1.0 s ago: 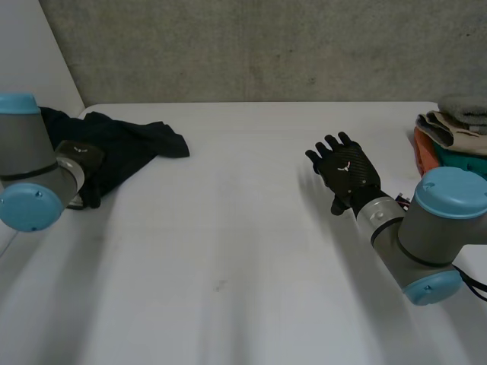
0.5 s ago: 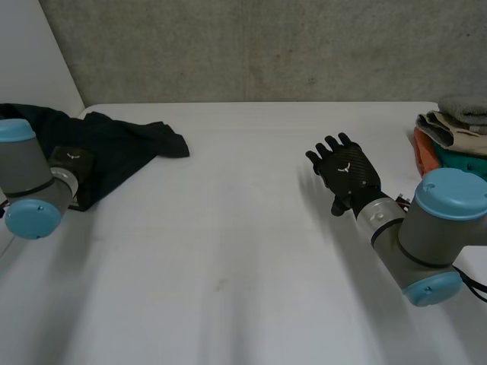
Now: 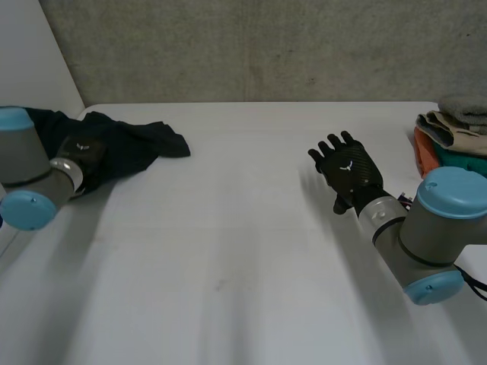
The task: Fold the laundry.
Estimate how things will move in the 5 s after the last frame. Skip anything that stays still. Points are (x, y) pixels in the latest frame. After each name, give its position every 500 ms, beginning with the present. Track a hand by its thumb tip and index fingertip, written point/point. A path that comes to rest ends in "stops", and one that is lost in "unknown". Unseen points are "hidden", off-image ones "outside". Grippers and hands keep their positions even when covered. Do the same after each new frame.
dark navy shorts: (85, 146) (204, 199) (234, 217) (240, 221) (263, 179) (263, 190) (263, 192) (263, 189) (274, 148) (247, 34) (242, 176)
left robot hand: (91, 189)/(102, 173) (275, 169)/(289, 146) (194, 147)/(224, 103) (145, 184)/(162, 158) (163, 181)/(177, 160) (152, 218)/(177, 156) (149, 267)/(164, 224) (151, 221)/(157, 201) (113, 109)/(124, 103) outside (148, 237)/(160, 221)
right robot hand: (338, 211)/(310, 151) (382, 170)/(366, 104) (367, 214)/(344, 152) (336, 274)/(320, 227) (353, 129)/(344, 106) (368, 137)/(346, 94) (306, 268)/(288, 213) (317, 214)/(306, 196) (373, 95)/(360, 80) outside (329, 210)/(310, 186)

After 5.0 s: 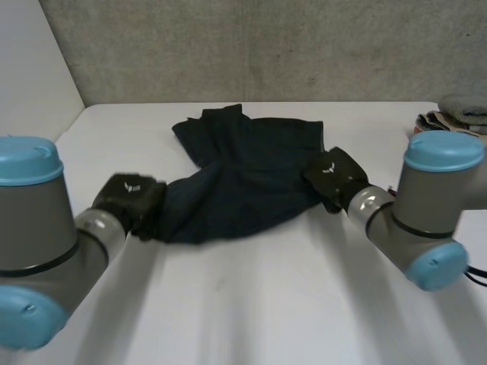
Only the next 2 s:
dark navy shorts: (242, 176) (263, 249) (253, 259) (253, 255) (245, 249)
left robot hand: (148, 237)/(160, 221) (135, 319)/(185, 243) (199, 198)/(221, 172) (185, 189)/(201, 169) (145, 217)/(167, 175)
right robot hand: (329, 210)/(310, 186) (387, 306)/(354, 280) (371, 306)/(342, 280) (371, 304)/(348, 278) (348, 278)/(323, 252)

